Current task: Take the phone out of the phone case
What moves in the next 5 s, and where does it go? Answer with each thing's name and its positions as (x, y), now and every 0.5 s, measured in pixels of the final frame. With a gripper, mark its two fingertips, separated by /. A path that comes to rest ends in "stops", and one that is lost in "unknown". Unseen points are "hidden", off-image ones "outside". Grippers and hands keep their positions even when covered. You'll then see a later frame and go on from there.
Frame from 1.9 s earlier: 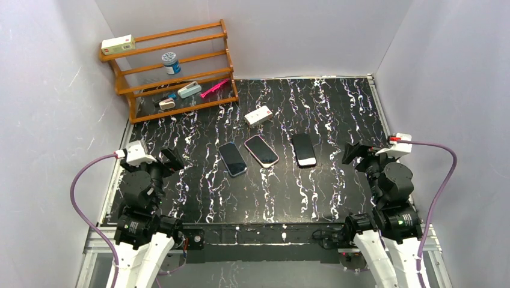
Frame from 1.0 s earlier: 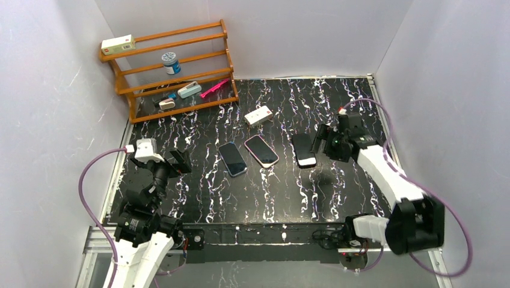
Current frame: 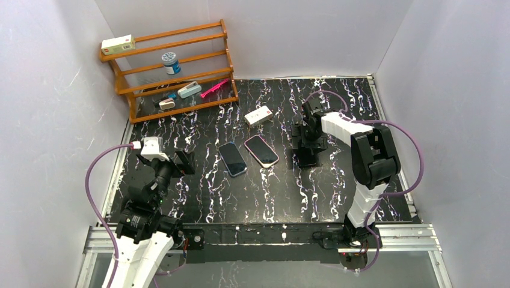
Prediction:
black phone in dark case: (304, 150) (304, 150) (301, 155) (290, 174) (276, 174) (263, 174) (258, 173) (254, 174) (248, 167) (245, 161) (245, 157)
robot's left gripper: (169, 151)/(194, 150) (180, 149)/(203, 148) (204, 161)/(222, 154) (216, 166)/(228, 156) (231, 170)/(242, 160) (242, 169)/(253, 161) (241, 165)/(252, 157) (248, 162)/(249, 161) (236, 156)/(237, 155) (232, 150)/(232, 149) (233, 149)/(233, 148)
robot's right gripper: (294, 152)/(313, 153) (296, 156)/(314, 154) (292, 159)/(309, 158) (282, 181)/(299, 179) (264, 181)/(277, 175) (259, 182)/(272, 176) (252, 182)/(265, 175) (250, 182)/(262, 175) (254, 176)/(265, 170) (259, 183)/(265, 181) (254, 179)/(256, 176)

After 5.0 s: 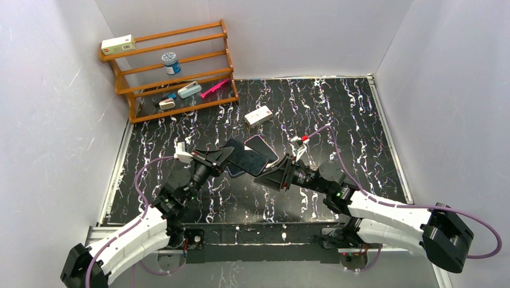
robot's left gripper: (233, 148)/(233, 147) (233, 147)/(233, 145) (233, 146)/(232, 145) (233, 146)/(233, 144) (235, 147)/(235, 146) (236, 146)/(236, 145) (235, 144)/(234, 144) (236, 145)/(236, 144) (242, 146)/(242, 144) stops
robot's right gripper: (254, 179)/(256, 176) (254, 175)/(255, 174) (255, 171)/(255, 171) (254, 173)/(254, 172) (252, 176)/(252, 176) (257, 184)/(260, 178) (257, 177)/(258, 172) (259, 165)/(259, 165) (257, 166)/(257, 166) (257, 165)/(257, 165) (259, 162)/(259, 162)

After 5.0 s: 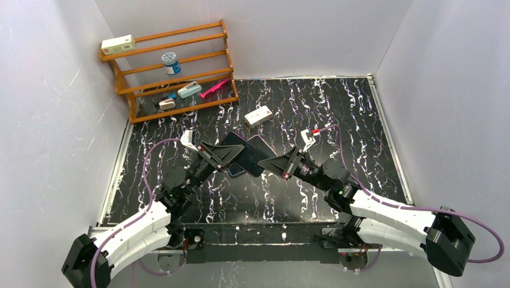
black phone in dark case: (244, 154) (242, 154) (239, 148) (240, 147) (240, 147) (239, 147) (239, 147) (235, 145) (244, 153) (245, 152) (243, 148)
robot's left gripper: (244, 147)/(244, 146) (243, 146)/(242, 145) (238, 141)/(237, 140) (238, 141)/(238, 140) (238, 141)/(237, 140) (238, 141)/(237, 140) (238, 142)/(237, 141) (234, 140)/(234, 139) (243, 147)/(242, 146) (243, 146)/(243, 145) (241, 142)/(241, 141)
robot's right gripper: (259, 162)/(259, 162) (259, 158)/(260, 159) (258, 167)/(259, 166) (253, 165)/(254, 164) (253, 165)/(253, 164) (251, 164)/(252, 163) (251, 165)/(252, 163) (248, 161)/(249, 159) (257, 155)/(257, 155) (264, 167)/(268, 163) (260, 172)/(262, 167)

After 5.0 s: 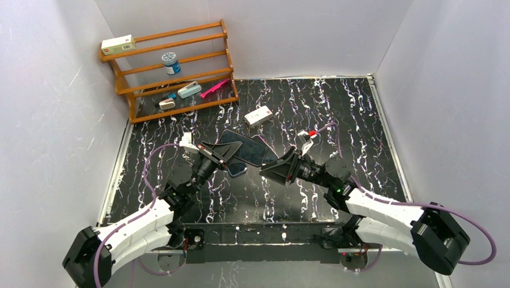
black phone in dark case: (243, 148) (242, 147) (241, 147) (239, 147) (239, 147) (250, 154) (256, 151) (255, 158) (253, 165) (249, 171) (247, 172)
robot's left gripper: (241, 142)/(241, 141) (241, 142)/(241, 141) (240, 142)/(240, 141) (238, 142)/(238, 141) (243, 147)/(243, 146) (250, 150)/(251, 150) (256, 146)/(257, 146) (256, 153)/(257, 153) (255, 161)/(256, 162) (252, 168)/(253, 169) (251, 168)/(251, 169)
robot's right gripper: (260, 171)/(261, 167) (257, 165)/(257, 163) (256, 164)/(256, 162) (254, 161)/(255, 159) (257, 157)/(257, 157) (266, 163)/(268, 162) (268, 184)/(273, 174) (268, 191)/(269, 177) (265, 193)/(264, 184) (263, 193)/(262, 189) (260, 193)/(260, 191)

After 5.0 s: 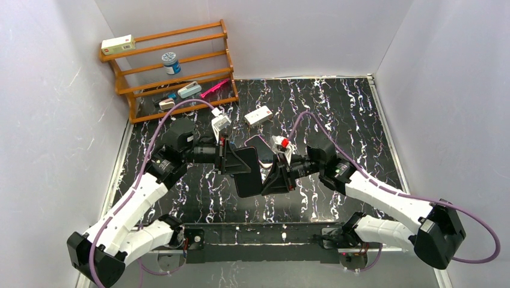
black phone in dark case: (247, 172) (247, 173) (248, 173) (245, 166) (241, 156) (242, 157) (243, 155) (244, 154) (244, 154) (245, 154) (253, 148)
robot's left gripper: (251, 168)/(251, 169) (251, 169)/(252, 169) (256, 170)/(256, 171) (252, 159)/(253, 159) (243, 148)/(244, 148) (242, 148)/(243, 148) (243, 147)/(244, 147) (245, 147)/(245, 146) (247, 146)/(247, 145) (248, 149)/(248, 149) (245, 155)/(245, 153)
robot's right gripper: (260, 193)/(259, 191) (262, 192)/(261, 190) (258, 188)/(257, 186) (260, 177)/(260, 176) (268, 169)/(274, 158) (265, 171)/(268, 170) (265, 166)/(267, 166) (265, 166)/(266, 166) (263, 165)/(263, 165) (260, 164)/(260, 164) (267, 158)/(267, 158)

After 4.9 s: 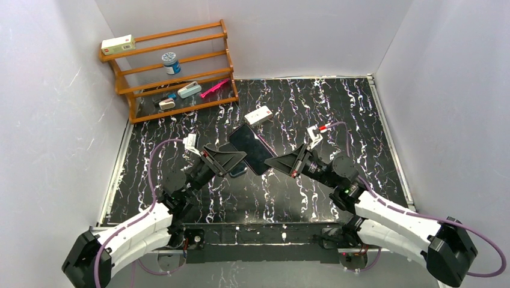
black phone in dark case: (251, 149) (257, 145) (261, 142) (262, 141) (264, 142) (265, 145) (267, 146) (269, 148) (268, 151) (268, 143) (265, 143)
robot's left gripper: (246, 154)/(246, 152) (249, 159)/(252, 158) (256, 164)/(260, 163) (261, 166)/(265, 166) (262, 165)/(266, 164) (262, 160)/(264, 159) (263, 158)/(264, 158) (257, 150)/(258, 150) (236, 154)/(243, 152) (252, 164)/(259, 163) (256, 166)/(263, 165)
robot's right gripper: (265, 160)/(265, 160) (269, 157)/(269, 157) (272, 154)/(272, 154) (273, 153)/(273, 153) (274, 154)/(274, 154) (274, 159)/(274, 159) (275, 161)/(275, 161) (277, 166)/(277, 166) (276, 166)/(276, 166) (275, 158)/(275, 158) (274, 159)/(274, 159)

